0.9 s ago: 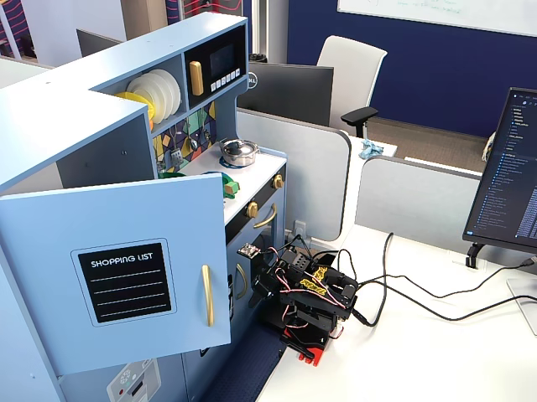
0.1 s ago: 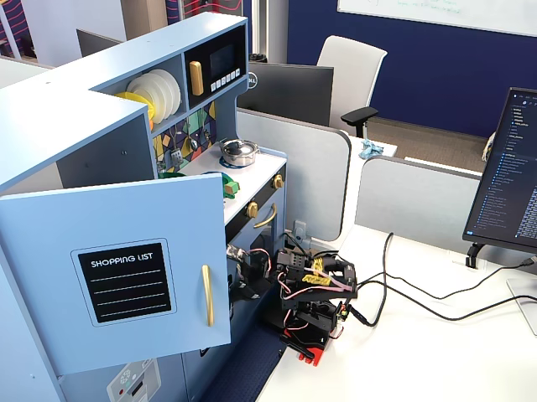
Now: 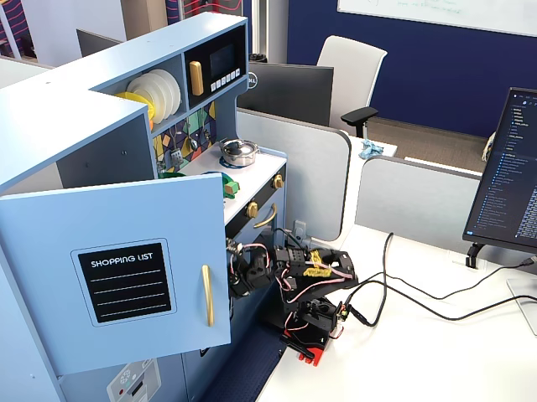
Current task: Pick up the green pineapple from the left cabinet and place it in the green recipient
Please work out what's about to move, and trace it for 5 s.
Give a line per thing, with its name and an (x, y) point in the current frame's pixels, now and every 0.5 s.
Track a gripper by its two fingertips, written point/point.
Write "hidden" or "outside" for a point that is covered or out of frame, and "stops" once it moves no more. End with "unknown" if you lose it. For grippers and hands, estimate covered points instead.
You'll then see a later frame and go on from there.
green toy pineapple: hidden hidden hidden hidden hidden hidden hidden hidden (211, 183) (191, 173) (173, 172)
black robot gripper: (207, 292)/(230, 302) (185, 262)/(190, 284) (167, 265)/(172, 287) (151, 270)/(156, 292) (135, 276)/(140, 296) (126, 279)/(130, 296) (122, 280)/(126, 295) (174, 264)/(177, 277) (203, 200)/(199, 211) (193, 173)/(186, 182) (175, 171)/(168, 180)

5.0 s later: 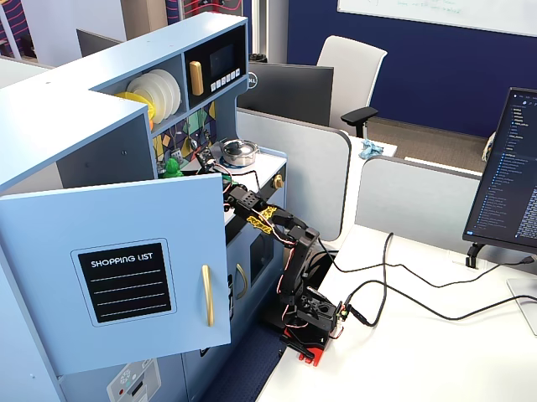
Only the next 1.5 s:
black robot gripper: (175, 171)/(169, 179) (176, 170)/(164, 185) (206, 226)/(200, 236) (236, 282)/(236, 286)

